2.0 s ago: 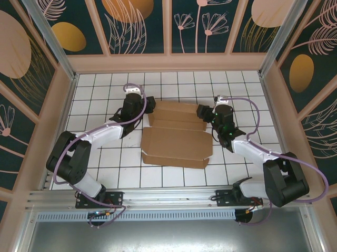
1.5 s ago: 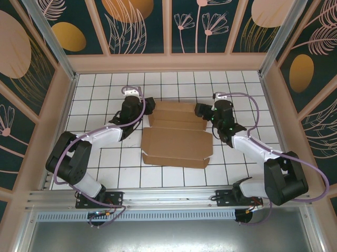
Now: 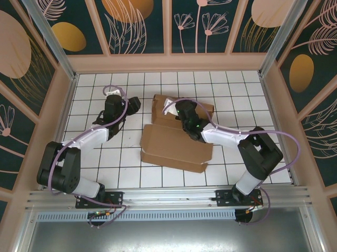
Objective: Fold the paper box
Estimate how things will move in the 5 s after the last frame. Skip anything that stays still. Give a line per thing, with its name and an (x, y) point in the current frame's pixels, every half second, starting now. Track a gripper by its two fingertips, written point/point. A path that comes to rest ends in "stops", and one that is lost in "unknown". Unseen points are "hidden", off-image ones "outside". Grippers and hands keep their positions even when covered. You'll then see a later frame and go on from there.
brown cardboard box: (177, 133) (171, 114) (175, 105) (184, 103) (184, 103) (183, 102) (178, 96) (176, 90) stops
robot's left gripper: (125, 104)/(136, 100) (122, 100)/(133, 96) (114, 97)/(127, 93) (113, 99)/(126, 94) (130, 113)/(144, 109) (132, 115)/(146, 111) (129, 116)/(144, 113) (134, 116)/(149, 111) (142, 115)/(151, 112) (149, 113)/(151, 113) (150, 113)/(150, 113)
robot's right gripper: (184, 100)/(184, 99) (195, 89)/(195, 88) (207, 97)/(207, 97) (204, 110)/(215, 114) (207, 94)/(220, 93) (201, 91)/(209, 86) (208, 98)/(210, 98) (206, 111)/(208, 112) (202, 111)/(208, 113) (208, 120)/(214, 121) (201, 126)/(203, 127)

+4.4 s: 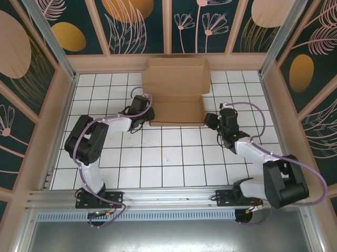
brown cardboard box: (176, 92) (177, 92) (176, 91) (175, 93) (174, 96) (173, 97) (173, 97) (173, 97) (173, 99) (173, 103) (173, 106)
robot's left gripper: (148, 113)/(151, 112) (150, 113)/(150, 113) (149, 112)/(149, 112) (147, 112)/(147, 112) (145, 115)/(147, 116) (145, 118)/(147, 118) (145, 119)/(147, 119) (145, 119)/(148, 119) (133, 114)/(149, 113) (129, 92)/(144, 93) (134, 77)/(145, 82)
robot's right gripper: (208, 115)/(216, 118) (201, 127)/(203, 127) (202, 124)/(202, 124) (202, 117)/(207, 120) (209, 94)/(223, 92) (208, 82)/(216, 77) (204, 79)/(209, 75) (206, 81)/(206, 81) (206, 82)/(206, 82) (206, 86)/(206, 86) (205, 86)/(205, 86)

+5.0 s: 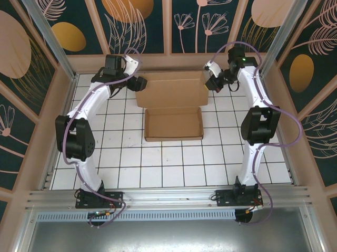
brown cardboard box: (173, 106) (173, 107) (172, 105) (171, 100) (169, 100) (170, 103) (171, 108) (172, 112) (172, 114) stops
robot's left gripper: (134, 77)/(145, 82) (135, 87)/(139, 90) (138, 89)/(138, 89) (139, 87)/(139, 87) (143, 85)/(143, 85) (142, 90)/(142, 90) (143, 96)/(143, 96) (144, 101)/(144, 101) (145, 105)/(145, 105) stops
robot's right gripper: (205, 86)/(205, 86) (205, 87)/(205, 87) (204, 87)/(204, 87) (200, 84)/(200, 84) (199, 88)/(199, 88) (199, 89)/(199, 89) (199, 96)/(199, 96) (198, 107)/(198, 107) (193, 112)/(200, 112) (191, 119)/(205, 117) (203, 126)/(218, 125)

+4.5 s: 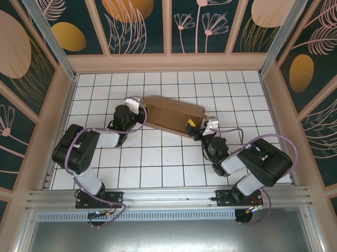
brown cardboard box: (173, 117) (173, 117) (173, 117) (173, 117) (173, 117) (172, 118) (172, 118) (174, 116) (176, 113) stops
robot's left gripper: (147, 107)/(147, 107) (147, 106)/(147, 106) (147, 106)/(147, 106) (143, 110)/(148, 112) (130, 112)/(146, 114) (138, 109)/(148, 108) (140, 110)/(148, 109) (141, 110)/(150, 109) (141, 108)/(151, 108) (146, 100)/(158, 99) (150, 107)/(155, 106)
robot's right gripper: (191, 119)/(205, 117) (202, 126)/(217, 125) (212, 115)/(227, 114) (191, 105)/(204, 104) (187, 115)/(200, 113) (186, 117)/(199, 113) (180, 131)/(191, 119) (188, 137)/(199, 124) (188, 132)/(200, 119) (204, 108)/(217, 110) (200, 116)/(211, 123)

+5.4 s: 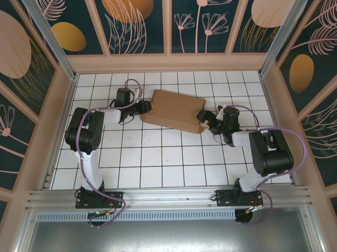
brown cardboard box: (175, 111) (173, 111) (173, 111) (172, 112) (170, 114) (170, 114) (172, 110) (180, 104) (183, 102) (185, 100) (185, 105)
robot's left gripper: (149, 107)/(151, 106) (145, 109)/(150, 108) (142, 106)/(150, 104) (148, 106)/(150, 106) (146, 106)/(146, 106) (145, 107)/(146, 105) (135, 100)/(146, 100) (159, 106)/(172, 121) (168, 107)/(174, 117) (171, 105)/(175, 112) (171, 107)/(173, 110)
robot's right gripper: (197, 115)/(206, 123) (196, 112)/(203, 121) (195, 112)/(202, 121) (195, 111)/(202, 120) (194, 110)/(201, 118) (190, 110)/(193, 115) (194, 107)/(196, 112) (204, 101)/(206, 106) (205, 103)/(207, 108) (208, 101)/(210, 107) (206, 101)/(209, 109)

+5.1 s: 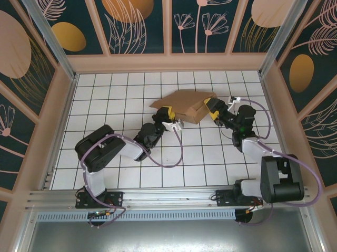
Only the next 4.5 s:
brown cardboard box: (185, 106) (185, 107) (186, 107) (184, 106) (184, 105) (182, 103) (181, 102) (173, 98) (169, 101) (165, 106)
robot's left gripper: (171, 107)/(173, 110) (170, 111)/(173, 117) (174, 117)/(176, 124) (175, 116)/(178, 126) (174, 109)/(180, 125) (177, 107)/(180, 116) (176, 109)/(178, 115) (168, 100)/(171, 106) (165, 99)/(167, 107) (163, 107)/(164, 114)
robot's right gripper: (205, 101)/(209, 109) (207, 108)/(210, 117) (205, 110)/(208, 118) (203, 110)/(206, 115) (204, 108)/(206, 113) (205, 107)/(206, 112) (205, 105)/(207, 113) (210, 110)/(215, 116) (205, 112)/(219, 98) (187, 113)/(191, 92)

